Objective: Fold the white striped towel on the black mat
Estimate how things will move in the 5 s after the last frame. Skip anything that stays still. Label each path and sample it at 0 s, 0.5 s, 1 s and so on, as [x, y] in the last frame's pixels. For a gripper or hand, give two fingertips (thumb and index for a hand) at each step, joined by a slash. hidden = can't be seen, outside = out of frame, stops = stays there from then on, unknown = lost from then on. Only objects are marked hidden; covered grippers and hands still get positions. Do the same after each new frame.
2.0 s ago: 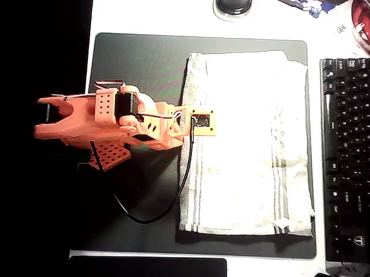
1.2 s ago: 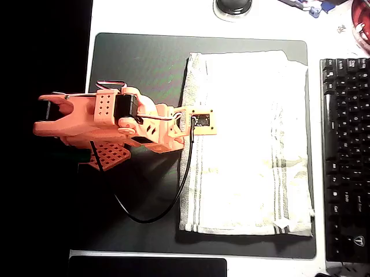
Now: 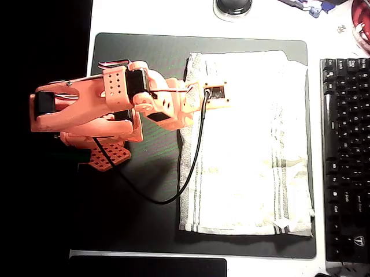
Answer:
orange robot gripper: [193, 122]/[192, 116] [208, 92]/[206, 85] [220, 55]/[219, 48] [230, 45]/[228, 35] [234, 54]/[234, 39] [235, 62]/[235, 45] [236, 68]/[236, 49] [236, 66]/[236, 52] [235, 58]/[235, 54] [240, 56]/[240, 52] [248, 59]/[247, 55]
human hand: outside [1, 267]/[3, 253] [8, 235]/[21, 218] [38, 222]/[54, 203] [59, 218]/[74, 199] [68, 220]/[82, 201] [73, 221]/[88, 202] [72, 224]/[87, 205] [65, 223]/[80, 204] [56, 235]/[70, 216] [43, 263]/[54, 244]

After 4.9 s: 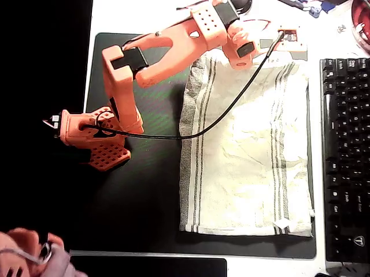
white striped towel: [246, 143] [249, 146] [248, 163] [248, 179] [247, 189] stops
orange robot gripper: [246, 55]/[246, 50] [254, 78]/[253, 73] [248, 137]/[249, 132] [243, 196]/[245, 190] [233, 227]/[240, 216] [222, 187]/[227, 172] [202, 154]/[203, 142] [192, 146]/[193, 137] [186, 144]/[187, 136] [183, 142]/[183, 136] [183, 142]/[183, 136]

